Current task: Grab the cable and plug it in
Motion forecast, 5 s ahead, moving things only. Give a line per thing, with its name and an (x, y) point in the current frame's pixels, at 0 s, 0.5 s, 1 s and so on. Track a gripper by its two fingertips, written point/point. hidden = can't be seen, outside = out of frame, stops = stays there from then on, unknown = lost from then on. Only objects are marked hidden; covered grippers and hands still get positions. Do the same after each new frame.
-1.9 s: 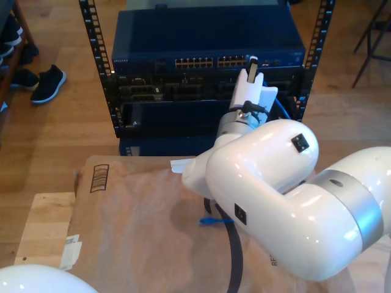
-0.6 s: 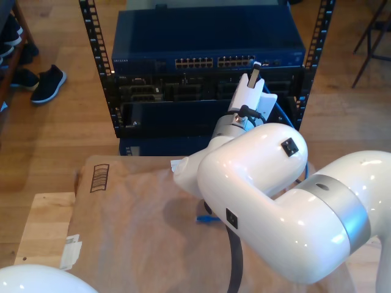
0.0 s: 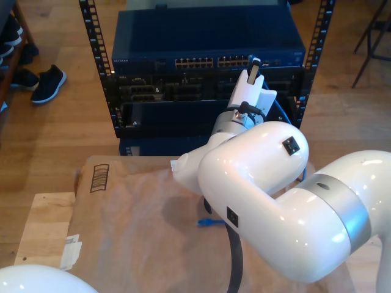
blue ethernet cable: (304, 161) (305, 159) (305, 159) (305, 159) (312, 158) (314, 157) (316, 156) (313, 157) (311, 157) stops
robot's right gripper: (256, 65)/(255, 68) (257, 64)/(256, 67) (256, 64)/(255, 67) (254, 62)/(253, 65) (259, 67)/(258, 71) (262, 64)/(261, 67) (264, 67)/(263, 70) (261, 68)/(260, 71) (258, 67)/(257, 70) (261, 69)/(260, 72) (258, 67)/(257, 70)

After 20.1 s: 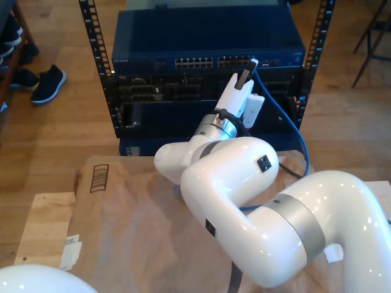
robot's right gripper: (252, 66)/(252, 68) (250, 63)/(249, 66) (252, 68)/(250, 81) (233, 89)/(240, 122) (224, 101)/(251, 120) (244, 154)/(277, 147) (348, 218)/outside outside (386, 149)/outside outside outside

